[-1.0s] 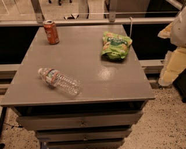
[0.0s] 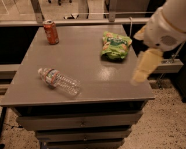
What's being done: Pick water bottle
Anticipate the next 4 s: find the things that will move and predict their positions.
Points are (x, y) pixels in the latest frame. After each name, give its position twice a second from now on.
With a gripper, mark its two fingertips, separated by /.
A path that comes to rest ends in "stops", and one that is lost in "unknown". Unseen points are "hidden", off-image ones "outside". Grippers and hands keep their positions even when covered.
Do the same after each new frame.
clear plastic water bottle: (60, 81) (60, 81) (60, 81) (60, 81) (60, 81) (60, 81) (60, 79) (57, 68) (55, 56)
robot gripper: (135, 83)/(135, 37) (100, 86)/(105, 40) (75, 90)/(83, 46) (54, 94)/(65, 52) (46, 96)/(58, 57) (49, 96)/(60, 62) (52, 90)/(57, 73) (52, 77)/(55, 63) (49, 64)/(53, 49)

